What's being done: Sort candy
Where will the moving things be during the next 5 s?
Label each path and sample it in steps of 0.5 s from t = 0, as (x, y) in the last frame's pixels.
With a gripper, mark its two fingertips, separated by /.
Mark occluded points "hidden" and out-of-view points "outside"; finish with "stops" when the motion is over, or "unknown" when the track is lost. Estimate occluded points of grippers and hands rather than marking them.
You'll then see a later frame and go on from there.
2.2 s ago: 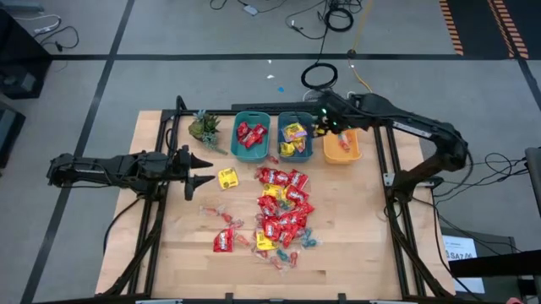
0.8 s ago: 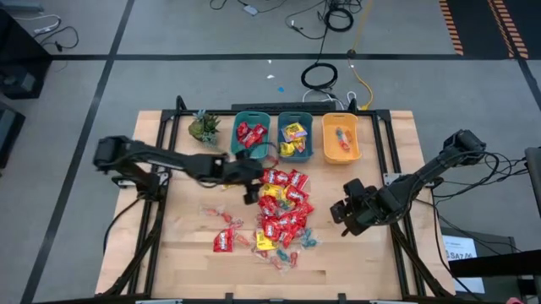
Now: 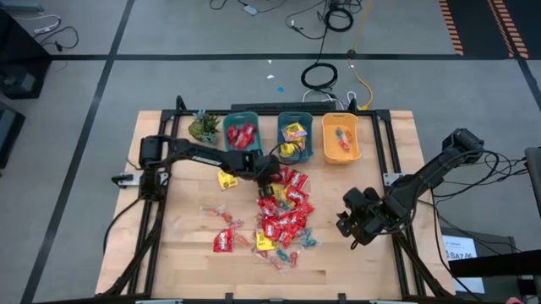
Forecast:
red Skittles packet: (270, 175) hidden hidden (245, 137) stops
robot's left gripper: (269, 173)/(270, 179) (274, 168)/(274, 168) (249, 141)/(249, 141) (239, 125)/(240, 127) (237, 122)/(240, 127) (242, 129)/(245, 134) (255, 166)/(255, 173) (270, 192)/(269, 199) (268, 206)/(266, 211) (269, 206)/(268, 211) (264, 206)/(263, 211)
robot's right gripper: (338, 214)/(345, 206) (332, 223)/(336, 211) (319, 225)/(321, 214) (317, 222)/(320, 211) (317, 222)/(321, 211) (317, 222)/(321, 211) (317, 222)/(321, 211) stops

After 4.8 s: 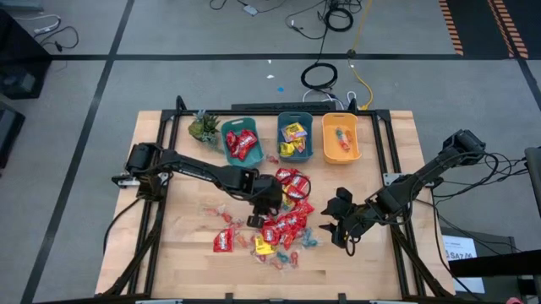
red Skittles packet: hidden hidden hidden hidden hidden (251, 144) (239, 139) (236, 143) (236, 144) (238, 141) hidden
robot's left gripper: (272, 206)/(271, 210) (265, 206)/(264, 211) (266, 213)/(264, 217) (264, 213)/(264, 213) (265, 181)/(265, 181) (244, 133)/(244, 133) (237, 128)/(238, 130) (245, 126)/(247, 131) (255, 136)/(256, 141) (260, 129)/(261, 135) (259, 128)/(260, 133)
robot's right gripper: (319, 226)/(321, 214) (319, 226)/(321, 214) (319, 226)/(321, 214) (319, 226)/(321, 214) (319, 226)/(321, 214) (316, 219)/(320, 209) (314, 214)/(320, 206) stops

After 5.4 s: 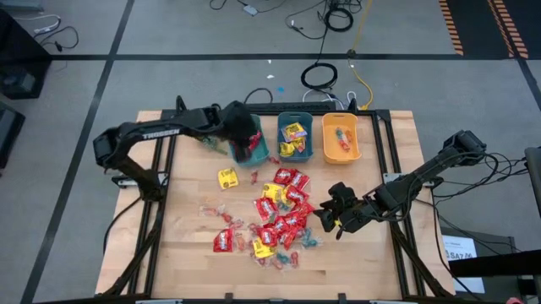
red candy in clear wrapper: (254, 177) (254, 177) hidden hidden hidden hidden hidden (330, 132) (335, 144) (334, 155) (334, 155)
robot's left gripper: (251, 138)/(252, 143) (245, 154)/(250, 157) (247, 175)/(253, 176) (253, 179)/(258, 180) (256, 183)/(257, 183) (267, 184)/(268, 184) (300, 142)/(300, 142) (331, 136)/(331, 136) (335, 138)/(338, 142) (335, 137)/(338, 142) (316, 124)/(320, 129)
robot's right gripper: (314, 211)/(320, 205) (324, 222)/(330, 216) (337, 235)/(342, 227) (343, 240)/(348, 232) (345, 241)/(350, 232) (342, 238)/(347, 230) (339, 233)/(345, 227) stops

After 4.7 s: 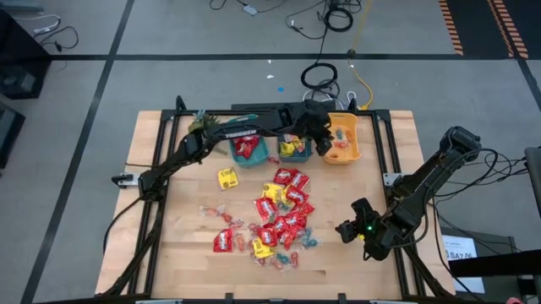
yellow candy box: (227, 178) (227, 178) (227, 178) (227, 178) (227, 178) (227, 178) (227, 179) hidden (280, 127) (296, 122) (302, 132)
robot's left gripper: (330, 132)/(333, 137) (311, 135)/(315, 141) (285, 162)/(289, 167) (240, 168)/(246, 171) (227, 163)/(233, 166) (225, 173)/(230, 176) (226, 181)/(226, 182) (226, 184)/(226, 184) (260, 142)/(260, 142) (297, 118)/(297, 119) (295, 118)/(298, 121)
robot's right gripper: (336, 228)/(344, 225) (335, 232)/(341, 227) (333, 237)/(339, 230) (334, 238)/(339, 231) (335, 239)/(340, 232) (335, 239)/(340, 232) (335, 239)/(340, 232) (335, 239)/(340, 231) (335, 238)/(340, 231) (332, 233)/(338, 227) (332, 233)/(338, 227)

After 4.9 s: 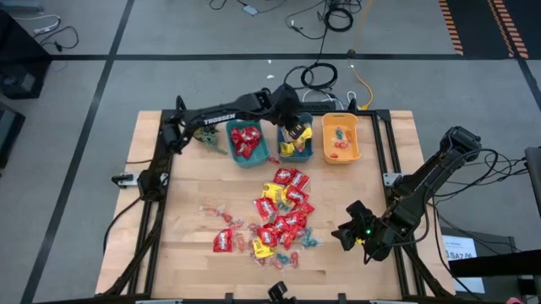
pink candy in clear wrapper: (274, 160) (274, 160) (274, 160) (274, 160) (274, 160) (274, 160) (274, 160) hidden hidden hidden (304, 147)
robot's left gripper: (295, 119)/(298, 122) (296, 120)/(299, 124) (292, 128)/(294, 132) (287, 162)/(289, 168) (240, 200)/(239, 206) (224, 192)/(224, 198) (222, 194)/(220, 200) stops
robot's right gripper: (332, 233)/(338, 227) (332, 233)/(338, 227) (332, 233)/(338, 226) (330, 230)/(335, 220) (311, 220)/(315, 206) (283, 188)/(291, 176) (271, 182)/(280, 172) (270, 165)/(278, 161) (272, 163)/(277, 160) (274, 166)/(274, 166) (289, 154)/(289, 154)

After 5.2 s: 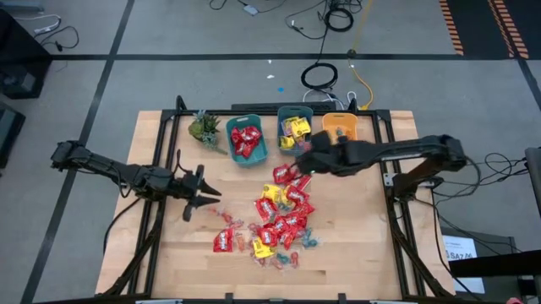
pink candy in clear wrapper: (304, 147) hidden hidden (336, 146) (336, 146) (336, 146) (336, 146) (336, 146) hidden (336, 146) (336, 146)
red Skittles packet: (299, 180) (299, 180) (299, 180) (299, 180) (297, 180) (295, 180) (295, 180) (297, 165) (268, 137) (248, 135) (246, 137)
robot's right gripper: (313, 147)/(313, 147) (339, 142)/(339, 142) (340, 136)/(347, 134) (335, 143)/(344, 139) (311, 166)/(317, 160) (299, 182)/(305, 175) (304, 185)/(305, 185) (307, 163)/(307, 163) (269, 134)/(269, 134) (255, 143)/(258, 139) (255, 145)/(260, 137)

